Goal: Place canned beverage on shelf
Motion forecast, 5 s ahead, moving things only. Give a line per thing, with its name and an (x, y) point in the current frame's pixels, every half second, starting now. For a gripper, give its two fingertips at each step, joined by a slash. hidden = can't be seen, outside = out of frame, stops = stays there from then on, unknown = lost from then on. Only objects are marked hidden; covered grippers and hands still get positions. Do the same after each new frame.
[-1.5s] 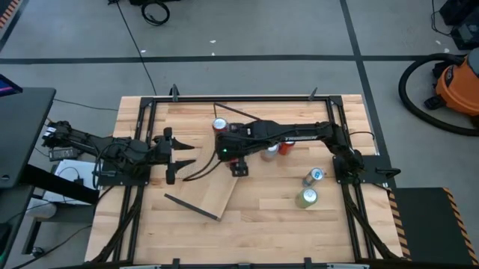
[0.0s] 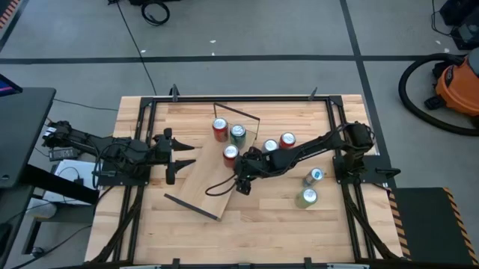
red soda can: (231, 157) (228, 153) (225, 150) (223, 146) (222, 145) (219, 144) stops
robot's right gripper: (234, 179)/(240, 163) (225, 176)/(231, 161) (225, 175)/(231, 160) (220, 171)/(225, 156) (224, 166)/(231, 151) (221, 163)/(228, 147) (220, 161)/(227, 146) (227, 168)/(234, 152) (253, 156)/(260, 140) (263, 155)/(269, 138) (264, 157)/(270, 144)

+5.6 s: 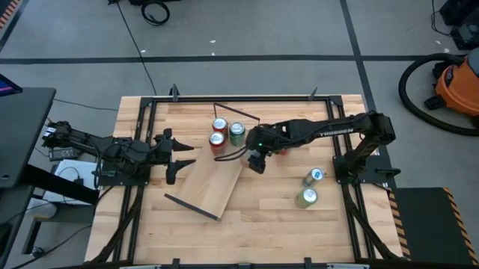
silver soda can: (257, 151) (247, 152) (240, 152) (240, 153) (238, 153) stops
robot's right gripper: (248, 160)/(253, 146) (237, 163)/(242, 148) (233, 162)/(238, 146) (234, 160)/(238, 145) (232, 161)/(237, 145) (232, 161)/(236, 145) (231, 162)/(236, 144) (227, 158)/(233, 139) (235, 155)/(240, 134) (255, 156)/(261, 137) (270, 148)/(279, 131)

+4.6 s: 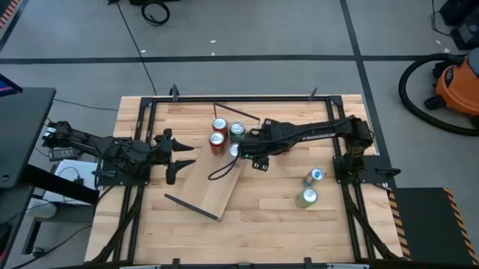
red soda can: (286, 144) (286, 144) (286, 144) (286, 144) (285, 143) (279, 150) (272, 159) (265, 173) (260, 182) stops
robot's left gripper: (194, 149)/(195, 161) (194, 149)/(195, 161) (194, 149)/(195, 161) (194, 149)/(195, 161) (194, 149)/(195, 161) (194, 149)/(195, 161) (195, 154)/(195, 166) (213, 169)/(211, 182) (232, 170)/(231, 186) (247, 173)/(247, 190) (251, 172)/(251, 188)
robot's right gripper: (259, 154)/(264, 135) (274, 146)/(283, 129) (279, 144)/(289, 128) (283, 145)/(293, 131) (280, 148)/(290, 135) (279, 147)/(287, 137) (269, 160)/(276, 149) (263, 179)/(268, 164) (260, 188)/(263, 172) (258, 191)/(259, 173) (256, 190)/(256, 172)

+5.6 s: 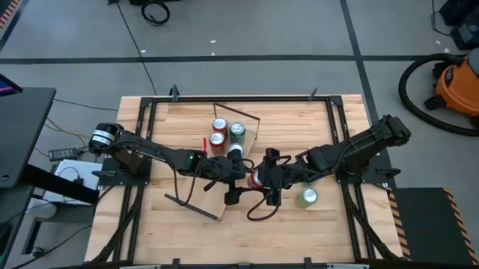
red soda can: (256, 181) (257, 183) (254, 183) (246, 181) (237, 177) (229, 173) (228, 172) (229, 173) (230, 173) (225, 171) (220, 169)
robot's left gripper: (252, 171)/(252, 188) (248, 179)/(247, 196) (242, 173)/(242, 189) (224, 174)/(223, 192) (214, 168)/(214, 186) (214, 169)/(214, 186) (214, 168)/(214, 186) (218, 164)/(219, 182) stops
robot's right gripper: (253, 188)/(253, 170) (254, 193)/(254, 174) (253, 192)/(253, 173) (240, 190)/(242, 173) (228, 186)/(231, 169) (223, 179)/(227, 163) (222, 180)/(226, 161) (224, 178)/(229, 159) (235, 184)/(237, 164) (236, 193)/(239, 174) (225, 184)/(227, 166)

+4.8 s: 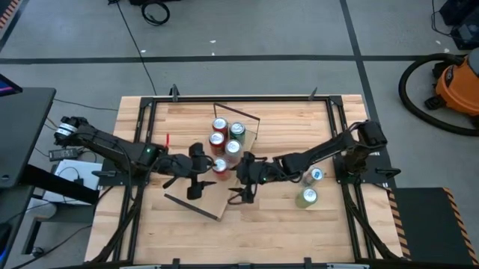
red soda can: (221, 169) (218, 169) (219, 169) (214, 164) (211, 161) stops
robot's left gripper: (216, 165)/(216, 182) (216, 166)/(214, 184) (221, 165)/(219, 181) (215, 160)/(213, 176) (212, 153)/(212, 170) (207, 144)/(212, 159) (208, 148)/(212, 163) (206, 145)/(210, 159) (206, 147)/(207, 162) (209, 148)/(208, 165) (209, 150)/(206, 171)
robot's right gripper: (229, 189)/(231, 170) (227, 185)/(228, 166) (239, 180)/(242, 160) stops

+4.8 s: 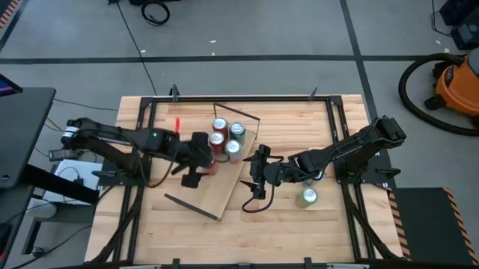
robot's left gripper: (212, 154)/(209, 172) (199, 149)/(199, 170) (197, 154)/(200, 174) (203, 151)/(207, 169) (208, 152)/(211, 171) (211, 153)/(206, 171) (212, 154)/(204, 168) (213, 155)/(203, 167) (214, 153)/(203, 169) (215, 152)/(205, 169) (216, 151)/(207, 168)

